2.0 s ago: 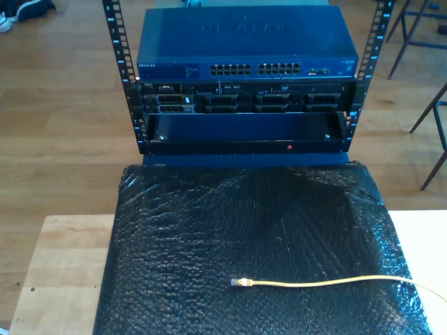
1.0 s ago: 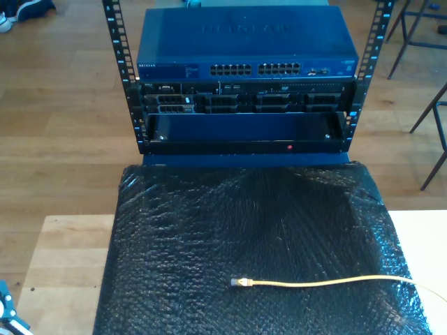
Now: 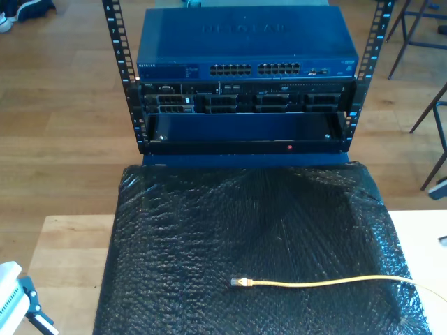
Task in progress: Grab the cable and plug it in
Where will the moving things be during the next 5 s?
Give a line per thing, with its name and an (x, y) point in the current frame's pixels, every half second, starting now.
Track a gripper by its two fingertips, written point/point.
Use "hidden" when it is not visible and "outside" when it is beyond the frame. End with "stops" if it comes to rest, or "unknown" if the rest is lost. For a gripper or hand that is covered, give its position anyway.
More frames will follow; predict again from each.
robot's left gripper: outside (60, 328)/outside (68, 327)/outside (69, 327)/outside (71, 318)/outside (81, 314)/outside (83, 313)/outside stops
robot's right gripper: outside/(444, 199) (378, 240)/(371, 195) (329, 249)/(326, 204) (305, 266)/(302, 221) (278, 280)/(275, 235) (265, 296)/(260, 252) (260, 305)/(256, 263) (257, 303)/(254, 266) (258, 300)/(255, 268) (269, 288)/(268, 258) (265, 287)/(265, 252)

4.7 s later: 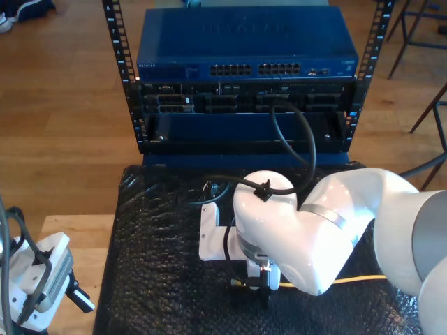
robot's right gripper: (269, 288)/(268, 255) (263, 290)/(263, 255) (259, 290)/(259, 254) (257, 295)/(257, 258) (255, 295)/(255, 265) (255, 293)/(255, 268) (256, 293)/(256, 271) (255, 291)/(255, 275) (256, 292)/(256, 279) (257, 292)/(257, 282) (256, 289)/(256, 282)

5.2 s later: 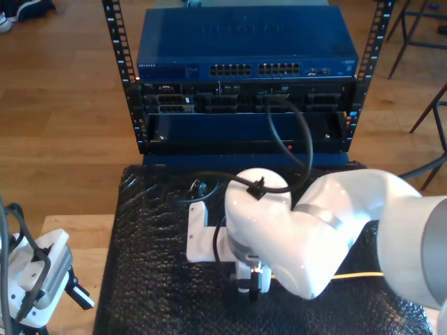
yellow ethernet cable: (341, 276) (351, 267) (360, 255) (368, 251) (371, 243) (369, 239) (367, 237) stops
robot's left gripper: (85, 308)/outside (96, 287)/(77, 334) (133, 257)/(117, 301) (184, 220)/(173, 260) (213, 194)/(206, 232) (241, 188)/(235, 227) (251, 168)/(248, 207) (251, 167)/(247, 207) (259, 156)/(257, 196) (262, 165)/(259, 200) (263, 172)/(261, 193)
robot's right gripper: (256, 278)/(256, 272) (274, 257)/(274, 250) (282, 238)/(283, 232) (280, 228)/(280, 221) (286, 209)/(286, 203) (283, 204)/(283, 197) (279, 202)/(279, 195) (288, 193)/(288, 187) stops

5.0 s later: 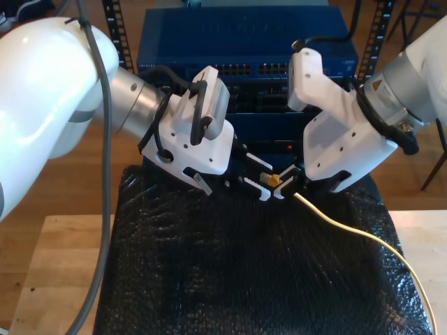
yellow ethernet cable: (368, 235) (368, 235) (368, 235) (368, 235) (368, 235) (368, 235) (368, 235) (362, 229) (354, 222) (349, 216) (347, 214)
robot's left gripper: (263, 172)/(261, 193) (263, 174)/(262, 191) (263, 181)/(263, 191) (267, 174)/(267, 184) (267, 177)/(266, 188) (267, 179)/(266, 189) (267, 182)/(267, 187) (267, 179)/(267, 184) (253, 159)/(253, 164) (244, 153)/(245, 157) (244, 157)/(244, 161)
robot's right gripper: (285, 193)/(285, 186) (285, 193)/(285, 186) (285, 193)/(285, 187) (284, 193)/(285, 187) (285, 193)/(285, 186) (285, 193)/(285, 187) (285, 193)/(285, 186) (287, 199)/(288, 175) (310, 185)/(311, 145) (318, 180)/(313, 126) (318, 185)/(308, 128)

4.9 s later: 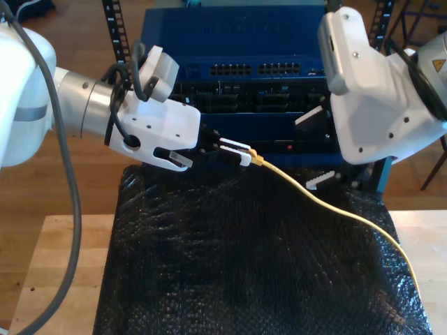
yellow ethernet cable: (347, 214) (348, 213) (348, 211) (348, 209) (354, 204) (357, 202) (356, 205) (355, 204) stops
robot's left gripper: (243, 156)/(243, 160) (249, 156)/(249, 159) (244, 148)/(243, 150) (245, 147)/(243, 148) (245, 144)/(242, 146) (240, 135)/(237, 135) (240, 137)/(236, 138) (238, 136)/(235, 136) (237, 136)/(232, 136) (236, 137)/(232, 137) (229, 130)/(225, 130)
robot's right gripper: (318, 185)/(307, 129) (325, 174)/(314, 111) (325, 176)/(312, 106) (315, 167)/(302, 94) (299, 161)/(286, 87) (276, 173)/(264, 105) (277, 164)/(269, 95) (266, 159)/(261, 94) (262, 150)/(257, 103) (260, 148)/(256, 106) (255, 149)/(252, 115)

